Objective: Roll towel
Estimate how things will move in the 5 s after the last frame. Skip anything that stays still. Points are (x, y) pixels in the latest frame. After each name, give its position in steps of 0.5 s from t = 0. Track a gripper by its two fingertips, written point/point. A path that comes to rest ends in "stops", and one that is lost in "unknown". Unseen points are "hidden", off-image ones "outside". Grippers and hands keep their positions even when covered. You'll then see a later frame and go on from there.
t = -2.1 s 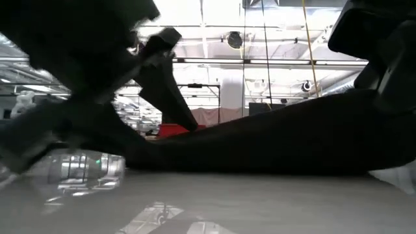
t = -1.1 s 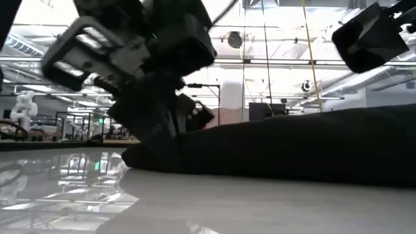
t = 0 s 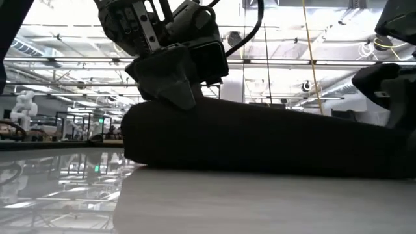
black towel with white tag: (266, 140) (297, 144) (315, 147) (319, 147) (320, 144) (316, 144) (322, 144) (335, 142) (335, 143) (333, 145) (332, 146)
robot's left gripper: (187, 111)/(185, 108) (216, 105)/(194, 76) (228, 122)/(196, 150) (238, 133)/(224, 166) (223, 178)/(218, 184) (237, 135)/(237, 134) (251, 129)/(251, 129) (279, 131)/(278, 130) (276, 134)/(275, 132) (257, 135)/(257, 133) (259, 130)/(252, 116)
robot's right gripper: (399, 172)/(386, 167) outside outside outside outside outside outside outside outside outside outside

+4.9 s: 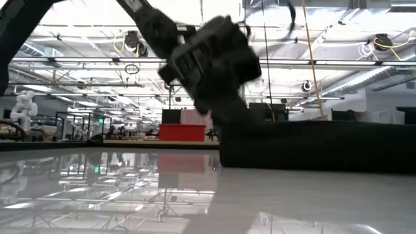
black towel with white tag: (332, 146) (335, 144) (340, 149) (338, 146) (330, 137) (309, 131) (313, 144) (325, 150) (343, 151) (349, 151) (356, 151)
robot's left gripper: (259, 139)/(254, 127) (250, 139)/(216, 153) (274, 154)/(256, 179) (263, 167)/(262, 167) (260, 119)/(259, 119) (249, 87)/(249, 87) (271, 122)/(267, 117) (286, 82)/(259, 64) (279, 139)/(239, 164) (288, 137)/(269, 159) (308, 134)/(294, 162)

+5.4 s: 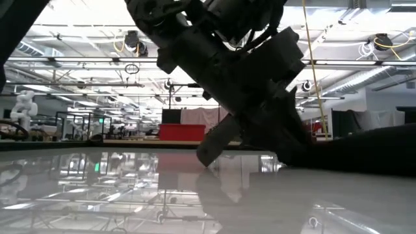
black towel with white tag: (361, 151) (332, 150) (286, 138) (288, 137) (293, 137) (299, 141) (303, 146) (311, 149) (320, 152) stops
robot's left gripper: (316, 153)/(311, 162) (240, 162)/(238, 163) (187, 104)/(185, 103) (191, 123)/(189, 121) (198, 119)/(196, 117) (216, 127)/(215, 125) (236, 134)/(222, 116) (251, 99)/(227, 89) (255, 152)/(234, 166) (237, 112)/(220, 120) (232, 145)/(215, 161)
robot's right gripper: outside outside (394, 160)/(393, 160) outside outside/(415, 74) outside/(415, 127) outside outside outside outside outside

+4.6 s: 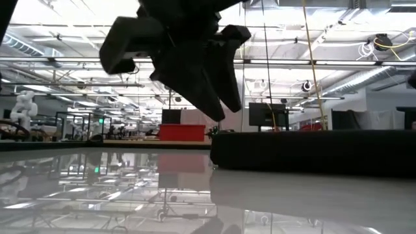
black towel with white tag: (322, 152) (322, 151) (319, 145) (321, 146) (330, 142) (332, 142) (325, 145) (318, 147) (313, 149) (316, 153) (324, 155)
robot's left gripper: (237, 110)/(220, 119) (236, 144)/(218, 160) (248, 153)/(245, 155) (239, 133)/(238, 132) (254, 136)/(253, 134) (255, 145)/(254, 144) (255, 147)/(254, 146) (248, 134)/(245, 127) (241, 93)/(215, 85) (270, 130)/(239, 156) (261, 154)/(248, 168)
robot's right gripper: outside outside outside outside outside outside/(398, 58) (354, 117)/(343, 115) (352, 163)/(349, 162) (344, 169)/(342, 169) (345, 169)/(343, 169) (348, 164)/(345, 163)

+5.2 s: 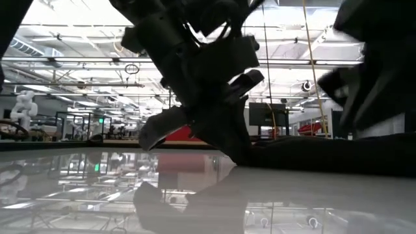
black towel with white tag: (328, 154) (325, 151) (309, 151) (287, 152) (267, 152) (261, 151) (251, 149) (250, 149) (250, 149) (261, 150) (264, 149)
robot's left gripper: (248, 167)/(247, 168) (231, 170)/(230, 171) (211, 159)/(210, 159) (194, 159)/(193, 158) (173, 160)/(172, 160) (179, 171)/(175, 170) (181, 145)/(170, 141) (188, 133)/(177, 130) (186, 112)/(174, 108) (192, 160)/(183, 162) (197, 151)/(191, 154)
robot's right gripper: (354, 128)/(345, 129) (410, 114)/(366, 111) (401, 125)/(361, 116) (360, 162)/(358, 161) (324, 128)/(324, 130) (331, 165)/(329, 169) (345, 101)/(332, 115) (322, 114)/(309, 118) (298, 129)/(292, 129) (306, 158)/(300, 158) (309, 148)/(301, 150)

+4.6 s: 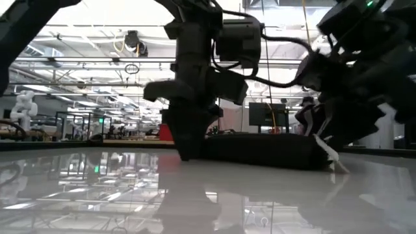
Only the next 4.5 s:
black towel with white tag: (263, 150) (264, 149) (265, 148) (264, 148) (260, 149) (260, 151) (280, 146) (298, 149) (313, 149) (320, 148)
robot's left gripper: (194, 158)/(186, 160) (194, 146)/(188, 149) (211, 126)/(201, 129) (228, 118)/(215, 124) (237, 129)/(222, 134) (221, 157)/(205, 159) (228, 127)/(210, 129) (251, 115)/(238, 122) (255, 140)/(243, 152) (276, 129)/(265, 142)
robot's right gripper: (307, 157)/(300, 157) (311, 139)/(303, 141) (316, 94)/(304, 99) (274, 122)/(266, 117) (276, 157)/(274, 143) (304, 164)/(303, 163) (340, 118)/(339, 118) (358, 142)/(357, 142) (359, 136)/(359, 136) (358, 132)/(358, 132)

